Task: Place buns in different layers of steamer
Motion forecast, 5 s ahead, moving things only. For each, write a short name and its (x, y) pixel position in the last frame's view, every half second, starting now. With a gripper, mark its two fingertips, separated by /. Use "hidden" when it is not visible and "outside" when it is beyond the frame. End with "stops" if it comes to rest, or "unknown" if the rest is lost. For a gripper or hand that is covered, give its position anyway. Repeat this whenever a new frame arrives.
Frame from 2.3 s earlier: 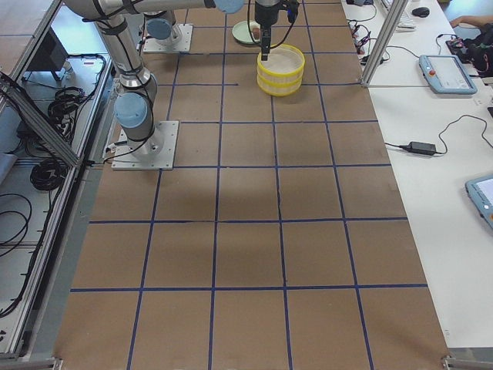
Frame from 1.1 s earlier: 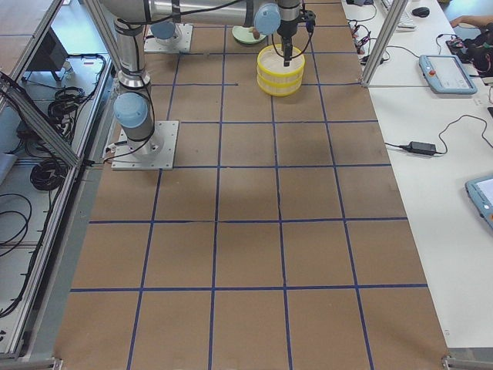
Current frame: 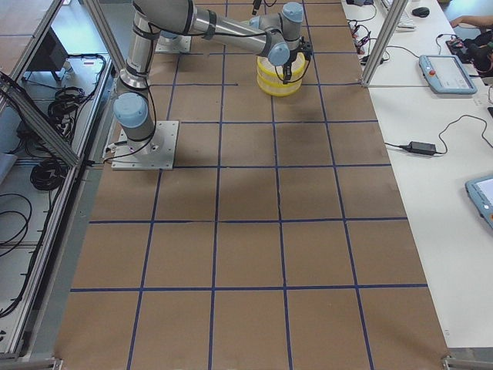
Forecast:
robot's left gripper: (253, 7)/(253, 16) (254, 13)/(254, 22) (254, 16)/(253, 25) (252, 21)/(251, 26) (251, 23)/(251, 26) (258, 14)/(258, 14) (266, 12)/(266, 13) (278, 39)/(278, 40) (281, 57)/(282, 60) (282, 41)/(283, 49) (275, 6)/(276, 14)

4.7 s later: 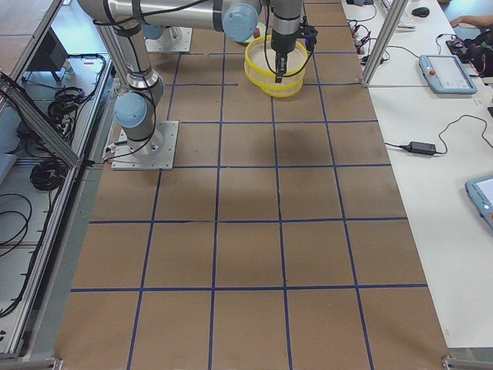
robot's left gripper: (281, 31)/(282, 40) outside/(271, 1) outside outside outside stops
robot's right gripper: (279, 81)/(279, 82) (286, 72)/(286, 74) (286, 72)/(286, 74) (286, 77)/(285, 78) (284, 79)/(284, 80) (283, 79)/(283, 80) (282, 80)/(282, 81) (282, 80)/(282, 81) (282, 78)/(282, 82) (289, 67)/(289, 80) (271, 44)/(271, 61)

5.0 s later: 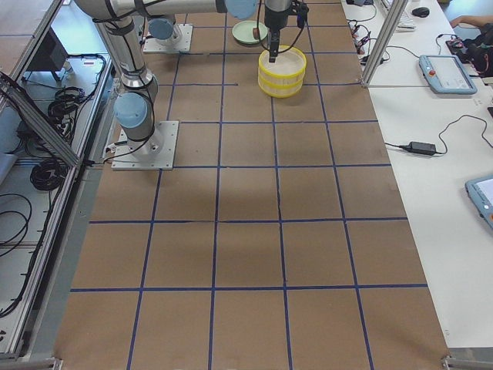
brown bun: (257, 33) (257, 33) (257, 33) hidden hidden hidden hidden hidden hidden (284, 53) (280, 55)
robot's left gripper: outside outside (254, 2)/(252, 10) (257, 18)/(256, 26) (255, 29)/(254, 35) (263, 26)/(262, 27) (277, 12)/(277, 13) (293, 34)/(294, 35) (290, 48)/(291, 51) (287, 38)/(287, 45) (282, 22)/(283, 30)
robot's right gripper: (273, 46)/(273, 63) (259, 41)/(260, 57) (263, 41)/(265, 56) stops

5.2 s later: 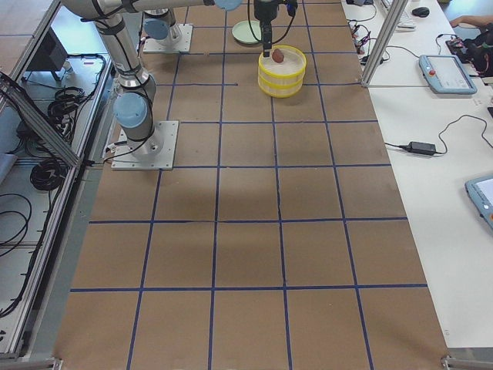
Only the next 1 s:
robot's left gripper: (275, 2)/(275, 11) outside outside

